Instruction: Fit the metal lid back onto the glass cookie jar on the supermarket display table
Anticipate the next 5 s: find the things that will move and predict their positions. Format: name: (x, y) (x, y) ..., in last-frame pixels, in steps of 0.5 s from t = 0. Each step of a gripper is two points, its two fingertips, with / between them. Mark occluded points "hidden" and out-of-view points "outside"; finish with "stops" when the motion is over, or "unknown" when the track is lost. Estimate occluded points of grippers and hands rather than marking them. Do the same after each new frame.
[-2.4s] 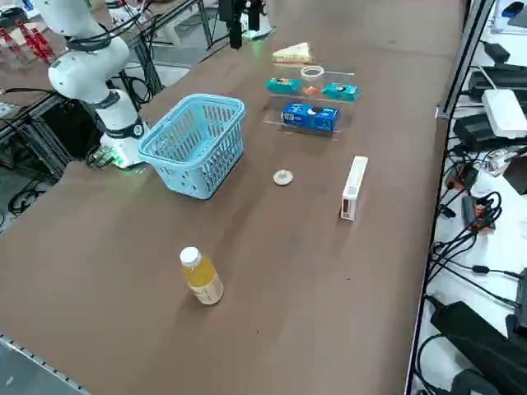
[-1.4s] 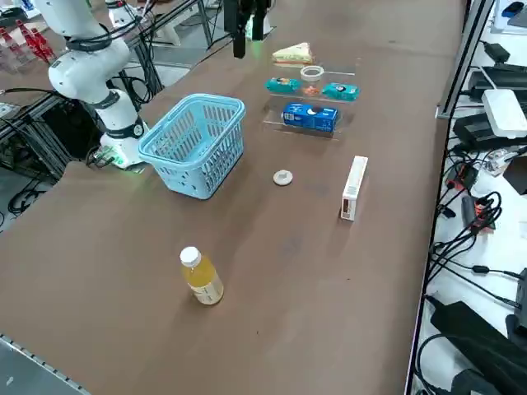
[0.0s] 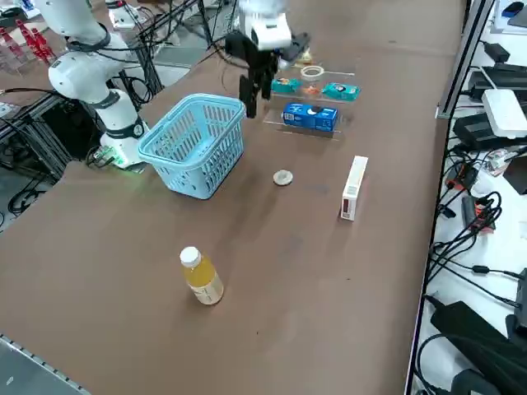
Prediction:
gripper: (251, 117)/(266, 99) (260, 153)/(273, 134) (263, 170)/(275, 152) (265, 179)/(276, 161) (269, 182)/(279, 164) (271, 183)/(281, 165) (275, 185)/(284, 167) (278, 184)/(286, 169) (279, 183)/(286, 169) (280, 181)/(285, 170) (281, 178)/(284, 173)

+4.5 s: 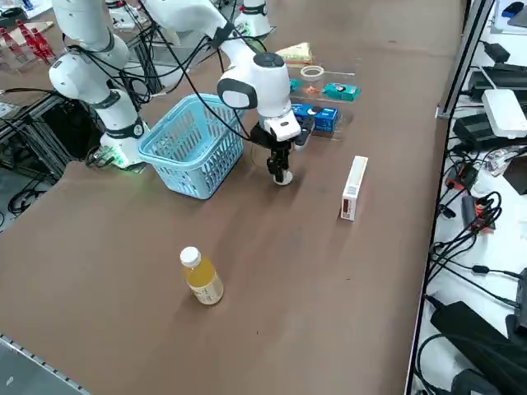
round white lid with knob: (283, 177) (284, 168) (284, 160) (285, 140) (288, 95) (293, 70) (300, 63) (304, 64) (307, 65) (310, 67) (312, 68)
gripper: (280, 181)/(285, 170) (281, 178)/(284, 173) (280, 175)/(283, 170) (285, 142)/(287, 137) (287, 91)/(290, 87) (293, 68)/(296, 64) (299, 63)/(303, 60) (306, 64)/(309, 61) (308, 66)/(312, 62) stops

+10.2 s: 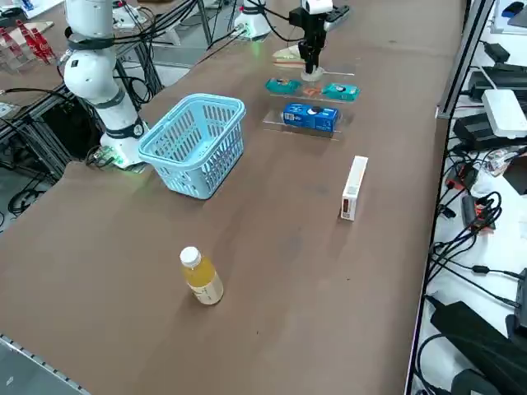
gripper: (311, 72)/(314, 69) (311, 72)/(314, 69) (311, 72)/(315, 68) (309, 74)/(317, 67) (309, 73)/(318, 65) (310, 63)/(320, 56) (304, 55)/(314, 47) (286, 49)/(300, 39) (257, 45)/(273, 31) (236, 24)/(255, 10) (234, 16)/(252, 3)

